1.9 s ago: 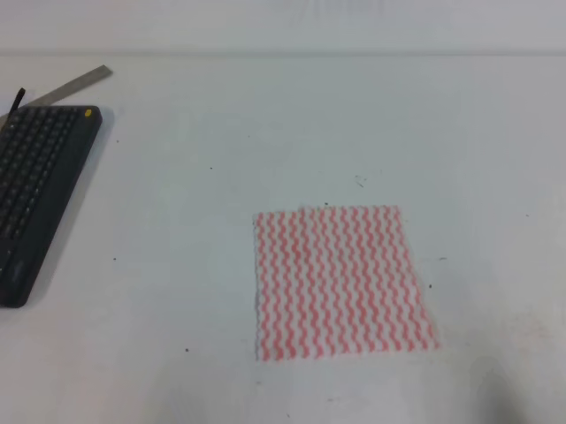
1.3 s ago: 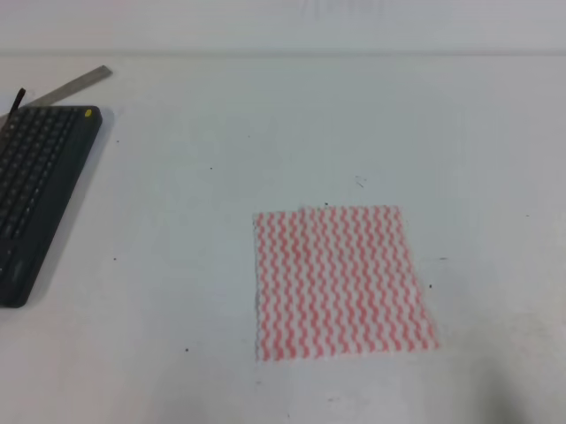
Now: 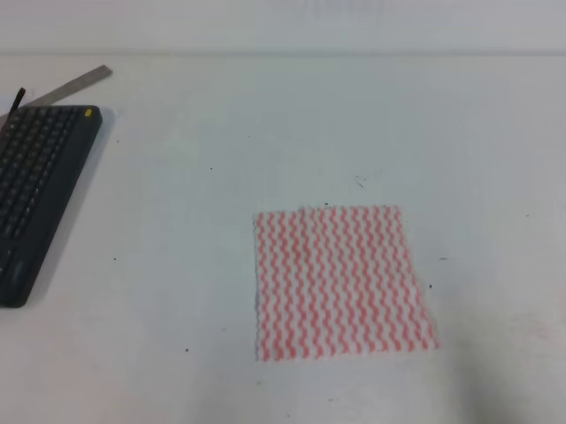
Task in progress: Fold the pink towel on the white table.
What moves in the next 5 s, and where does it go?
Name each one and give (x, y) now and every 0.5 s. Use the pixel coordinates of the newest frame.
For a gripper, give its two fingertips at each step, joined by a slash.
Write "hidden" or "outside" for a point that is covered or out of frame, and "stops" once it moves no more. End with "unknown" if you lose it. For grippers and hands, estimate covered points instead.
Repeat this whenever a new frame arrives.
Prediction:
robot's left gripper: outside outside outside (43, 257)/(43, 257) (139, 245)/(139, 245) (143, 243)/(143, 243) (90, 248)/(90, 248) (80, 242)/(80, 242) (92, 250)/(92, 250) stops
robot's right gripper: outside outside outside outside (473, 293)/(473, 293) (432, 297)/(432, 297) (434, 312)/(434, 312) (444, 319)/(447, 319) (442, 334)/(446, 336) (437, 345)/(441, 347) (427, 346)/(430, 348)

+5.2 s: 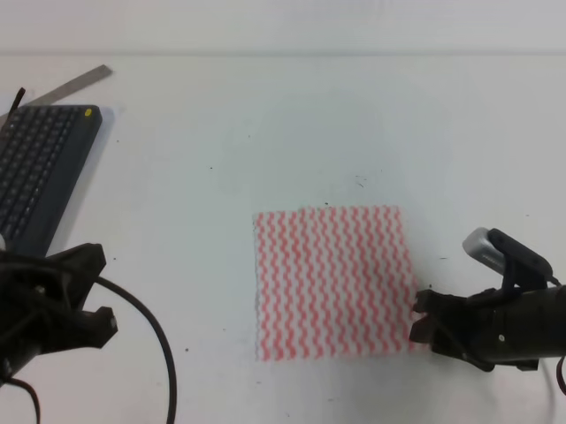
pink zigzag towel: (340, 284) (339, 284) (339, 285) (335, 281) (331, 276) (327, 271) (325, 274) (323, 268) (322, 266) (322, 268) (323, 261)
robot's left gripper: (92, 250)/(92, 250) (91, 250)/(91, 250) (99, 250)/(99, 250) (145, 264)/(148, 266) (206, 294)/(210, 301) (245, 304)/(249, 311) (274, 323)/(277, 331) (280, 336)/(282, 344) (290, 338)/(292, 346) (290, 343)/(292, 350) (296, 343)/(297, 350)
robot's right gripper: (424, 344)/(428, 346) (416, 343)/(418, 344) (417, 338)/(418, 338) (413, 309)/(413, 309) (404, 284)/(405, 284) (403, 276)/(403, 276) (392, 273)/(392, 273) (392, 250)/(392, 251) (391, 249)/(391, 249) (387, 254)/(387, 255) (391, 241)/(391, 241)

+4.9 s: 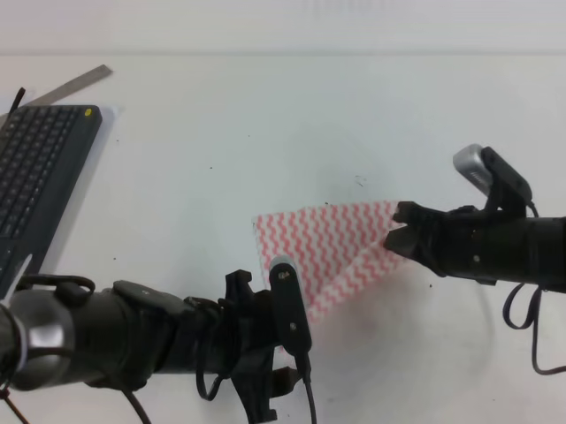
pink zigzag towel: (323, 261) (322, 260) (325, 254) (326, 253) (327, 252) (328, 251) (331, 250) (334, 249) (337, 248) (339, 244) (338, 243)
robot's left gripper: (295, 343)/(297, 351) (298, 336)/(299, 343) (313, 305)/(315, 312) (311, 321)/(313, 326) (297, 317)/(299, 320) (293, 294)/(293, 295) (295, 274)/(295, 274) (290, 261)/(290, 261) (293, 254)/(293, 254) (291, 247)/(291, 247) (290, 246)/(290, 246)
robot's right gripper: (389, 244)/(389, 244) (393, 239)/(393, 239) (393, 239)/(393, 239) (393, 238)/(393, 238) (393, 237)/(393, 237) (393, 239)/(393, 239) (399, 238)/(399, 238) (402, 240)/(402, 240) (400, 239)/(400, 239) (403, 228)/(403, 228) (403, 227)/(403, 227)

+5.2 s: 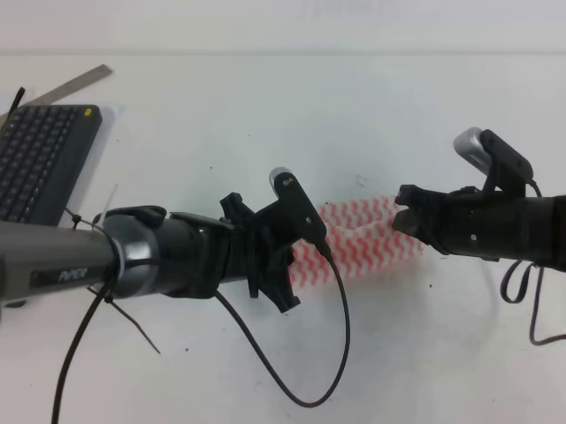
robot's left gripper: (289, 248)/(289, 248) (286, 245)/(286, 245) (286, 242)/(286, 242) (287, 244)/(287, 244) (284, 240)/(284, 240) (285, 236)/(285, 237) (284, 232)/(286, 235) (279, 214)/(282, 218) (282, 197)/(285, 200) (307, 225)/(309, 226) (317, 255)/(319, 256)
robot's right gripper: (400, 226)/(400, 226) (394, 222)/(394, 222) (393, 224)/(393, 224) (385, 225)/(385, 225) (386, 217)/(386, 217) (386, 212)/(387, 212) (388, 211)/(390, 212) (391, 204)/(393, 205) (384, 195)/(385, 196) (364, 205)/(365, 205) (362, 235)/(364, 235)

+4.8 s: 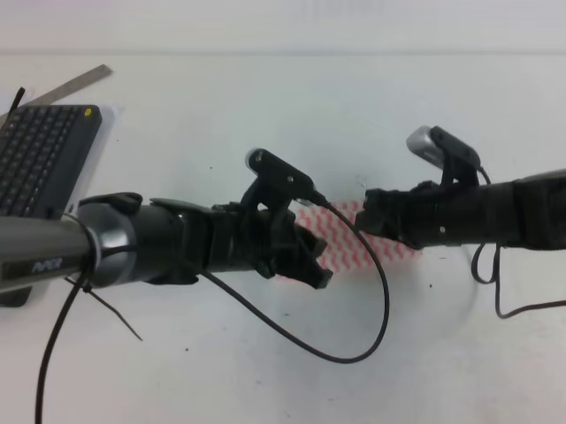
robot's left gripper: (317, 246)/(319, 247) (308, 261)/(310, 262) (302, 248)/(304, 249) (302, 225)/(304, 227) (296, 224)/(297, 226) (295, 224)/(296, 226) (295, 224)/(297, 226) (295, 225)/(296, 226) (293, 223)/(295, 225) stops
robot's right gripper: (361, 224)/(363, 225) (368, 233)/(370, 234) (373, 216)/(375, 217) (375, 200)/(376, 200) (392, 193)/(394, 194) (397, 198)/(400, 199) (389, 202)/(391, 203) (388, 205)/(390, 205) (389, 204)/(390, 204) (397, 193)/(397, 193) (397, 191)/(398, 191)

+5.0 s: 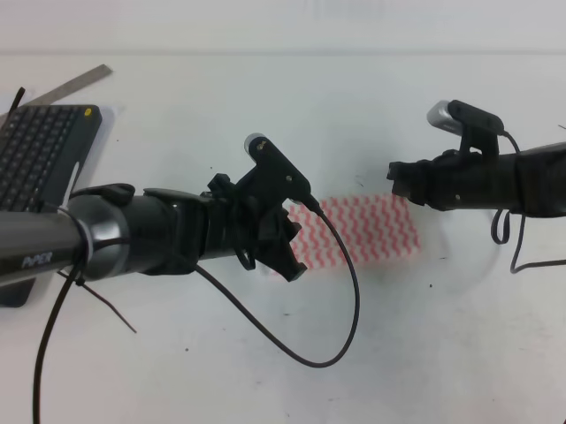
robot's left gripper: (290, 223)/(292, 225) (292, 213)/(293, 215) (277, 178)/(279, 179) (281, 165)/(283, 165) (306, 211)/(307, 212) (296, 230)/(297, 230) stops
robot's right gripper: (397, 191)/(398, 191) (391, 182)/(394, 183) (392, 178)/(393, 178) (401, 190)/(401, 190) (399, 193)/(399, 193) (395, 200)/(395, 200) (393, 214)/(395, 214) (399, 217)/(402, 217) (399, 225)/(403, 225) (386, 226)/(389, 227) (378, 231)/(381, 231)

